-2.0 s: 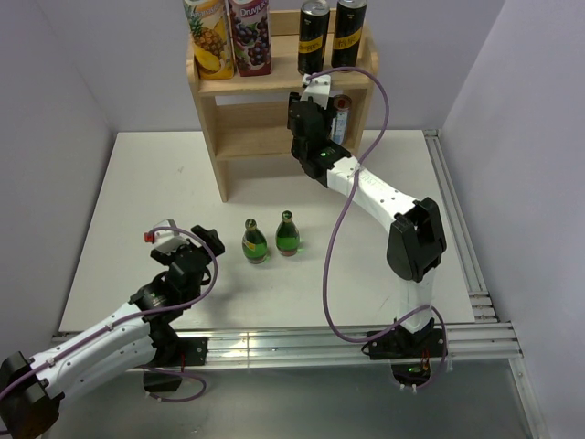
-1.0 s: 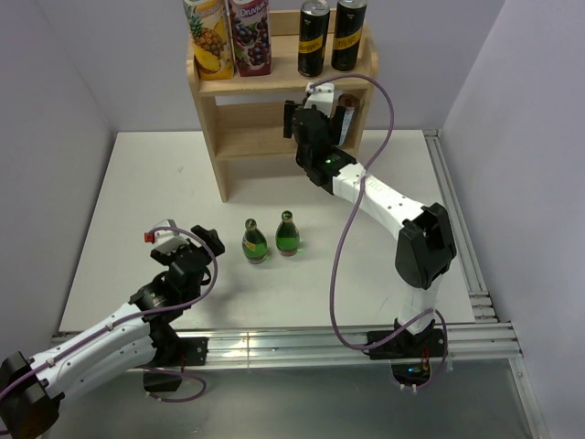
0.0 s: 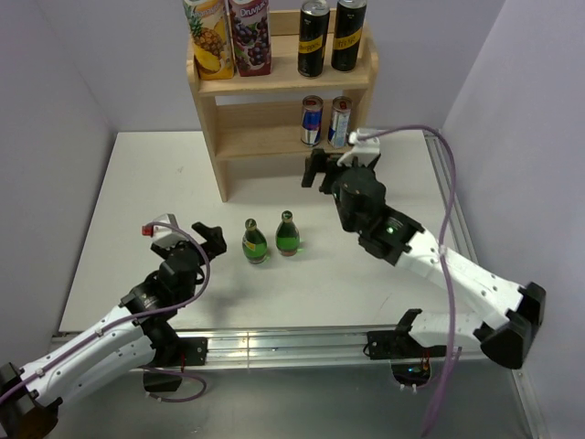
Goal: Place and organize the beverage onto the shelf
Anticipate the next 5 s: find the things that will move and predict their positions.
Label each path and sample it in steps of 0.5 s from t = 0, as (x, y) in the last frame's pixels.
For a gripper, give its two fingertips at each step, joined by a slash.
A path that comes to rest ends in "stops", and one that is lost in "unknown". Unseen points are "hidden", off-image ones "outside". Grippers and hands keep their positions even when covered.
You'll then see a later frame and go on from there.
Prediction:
robot's left gripper: (191, 240)/(219, 228) (230, 238)/(259, 237) (227, 243)/(258, 235) (238, 243)/(268, 237) (235, 238)/(265, 233) (241, 230)/(263, 226) (236, 233)/(259, 228) (232, 216)/(256, 213) (226, 165)/(252, 162) (220, 144)/(247, 141) (215, 133)/(241, 129)
robot's right gripper: (307, 159)/(344, 160) (325, 208)/(358, 208) (332, 216)/(365, 218) (333, 227)/(365, 229) (332, 232)/(363, 233) (332, 232)/(364, 233) (333, 231)/(364, 232) (333, 231)/(364, 232) (334, 233)/(364, 234) (334, 236)/(365, 237) (332, 241)/(362, 242)

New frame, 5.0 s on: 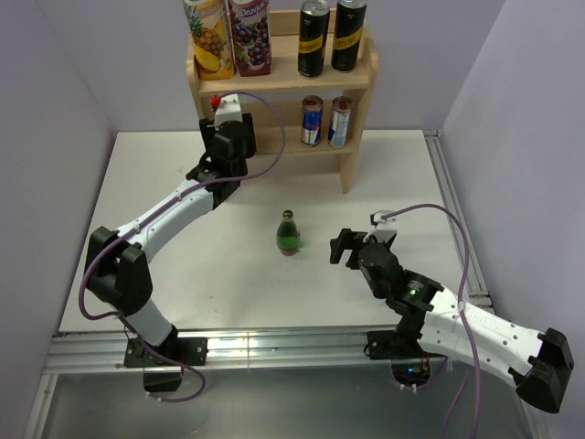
robot's left gripper: (215, 134)/(241, 130) (217, 129)/(242, 123) (214, 126)/(244, 119) (214, 126)/(246, 117) (213, 132)/(245, 123) (213, 134)/(245, 126) (215, 129)/(240, 122) (214, 124)/(244, 113) (215, 137)/(246, 129) (200, 150)/(233, 139) (239, 220)/(270, 225)

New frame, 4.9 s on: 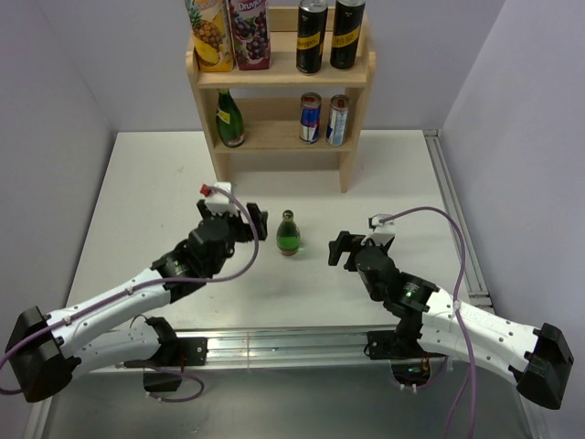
green glass bottle with yellow label: (288, 235) (288, 235) (288, 235) (289, 232) (289, 230) (285, 227) (285, 216) (278, 177) (268, 136) (265, 120) (261, 119)
robot's left gripper: (234, 210)/(266, 212) (265, 247)/(294, 258) (278, 249)/(308, 259) (280, 230)/(309, 235) (278, 223)/(306, 227) (281, 220)/(302, 222) (270, 223)/(292, 226) (270, 178)/(295, 179) (255, 123)/(281, 121) (250, 122)/(275, 121) (250, 121)/(274, 120)

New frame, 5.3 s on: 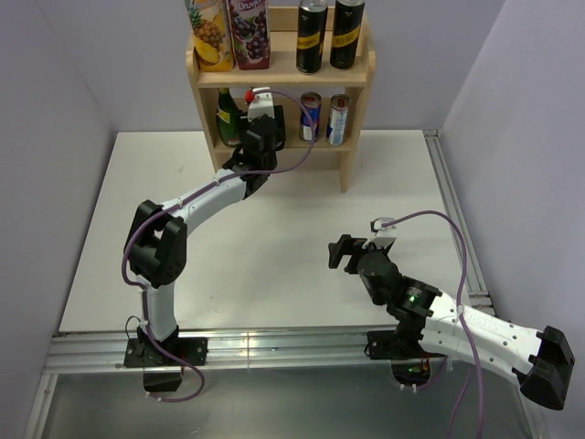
robot's left gripper: (247, 121)/(271, 118) (246, 120)/(270, 117) (245, 120)/(268, 115) (243, 120)/(272, 113) (243, 123)/(273, 117) (241, 129)/(272, 123) (241, 134)/(271, 128) (242, 138)/(273, 133) (242, 142)/(274, 139) (238, 153)/(270, 151) (220, 193)/(254, 190)

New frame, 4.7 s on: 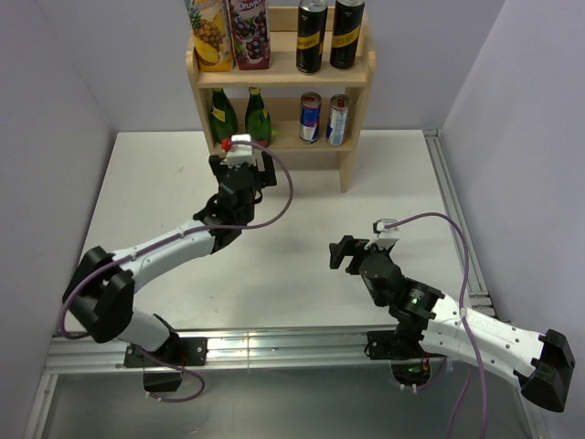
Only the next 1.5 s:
robot's left gripper: (232, 162)/(266, 159) (204, 214)/(237, 208) (191, 226)/(221, 220) (192, 227)/(223, 221)
robot's right gripper: (331, 244)/(360, 245) (329, 241)/(357, 240) (365, 209)/(388, 202) (362, 215)/(386, 207)

